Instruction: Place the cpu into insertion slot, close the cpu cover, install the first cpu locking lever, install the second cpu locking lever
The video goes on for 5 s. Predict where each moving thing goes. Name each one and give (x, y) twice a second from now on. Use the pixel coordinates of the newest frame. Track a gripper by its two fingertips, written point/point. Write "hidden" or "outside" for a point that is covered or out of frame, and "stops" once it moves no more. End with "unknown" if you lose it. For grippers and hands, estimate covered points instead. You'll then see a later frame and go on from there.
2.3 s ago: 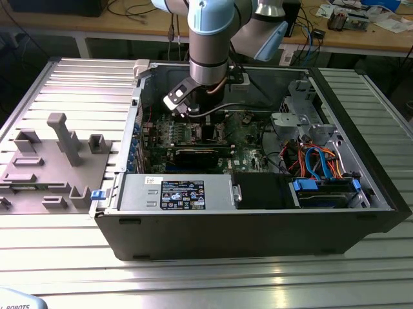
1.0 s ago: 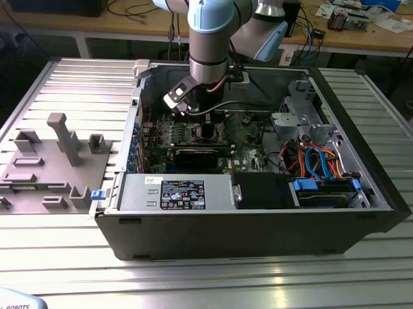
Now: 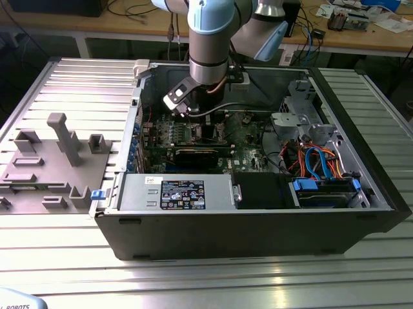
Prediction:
gripper: (206, 141)/(205, 127) (206, 140)/(205, 126) (206, 139)/(205, 125) (206, 135)/(205, 121) (206, 135)/(206, 129) (206, 133)/(206, 132) (207, 134)/(207, 134) (208, 135)/(207, 135) (208, 134)/(208, 134) (210, 132)/(209, 131) (211, 125)/(211, 125)

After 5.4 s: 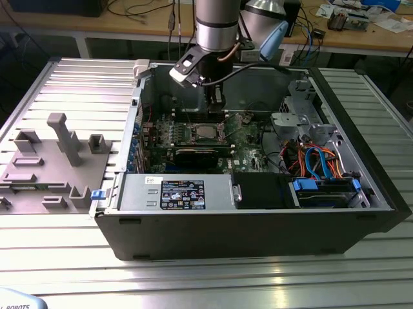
gripper: (212, 118)/(212, 118) (212, 114)/(212, 114) (212, 114)/(212, 114) (213, 114)/(213, 114) (213, 114)/(213, 114) (214, 114)/(214, 114) (215, 114)/(215, 114) (217, 114)/(217, 114) (218, 114)/(218, 114) stops

